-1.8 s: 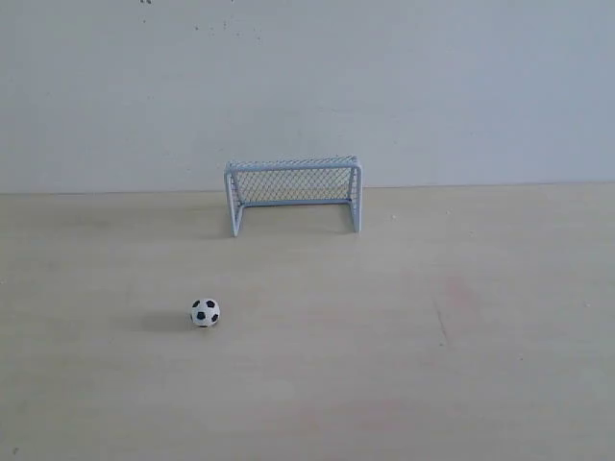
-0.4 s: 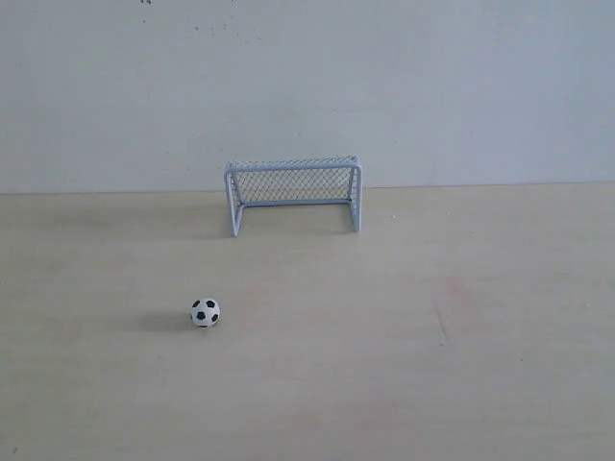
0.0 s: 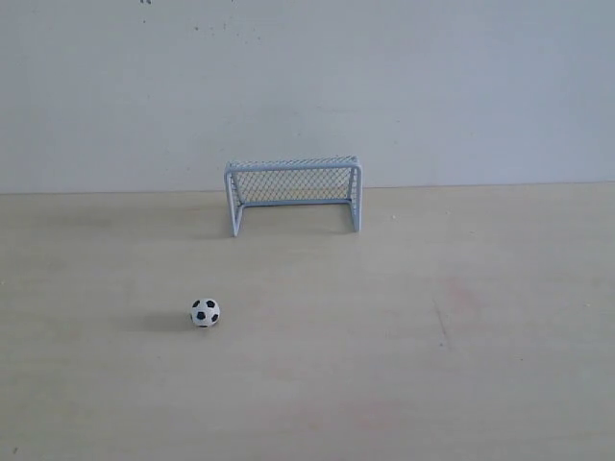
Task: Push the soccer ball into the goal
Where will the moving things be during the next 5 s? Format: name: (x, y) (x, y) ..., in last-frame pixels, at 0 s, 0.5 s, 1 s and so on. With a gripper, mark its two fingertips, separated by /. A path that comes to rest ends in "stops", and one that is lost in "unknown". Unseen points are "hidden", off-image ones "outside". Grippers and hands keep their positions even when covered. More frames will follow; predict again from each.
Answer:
small black and white soccer ball: (205, 313) (205, 313) (205, 313) (205, 313) (205, 313) (205, 313) (205, 313) (205, 313) (205, 313) (205, 313) (265, 265)
robot's left gripper: outside outside outside (56, 214)/(55, 218) (130, 264)/(128, 268) (147, 299)/(145, 302) (161, 332)/(158, 335) (172, 335)/(169, 338) (173, 336)/(171, 339) (173, 339)/(170, 342) (211, 306)/(209, 309)

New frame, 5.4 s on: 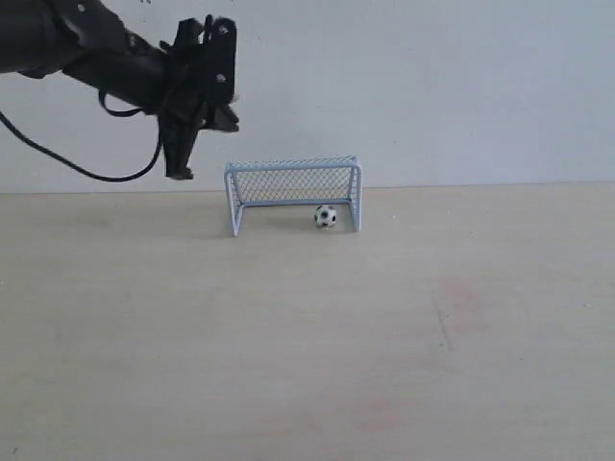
small black and white soccer ball: (326, 217) (322, 213) (294, 226) (262, 240) (219, 259) (166, 280) (121, 300) (71, 321) hidden hidden hidden
robot's left gripper: (237, 125)/(236, 129) (158, 159)/(158, 163) outside outside outside outside outside outside outside outside outside

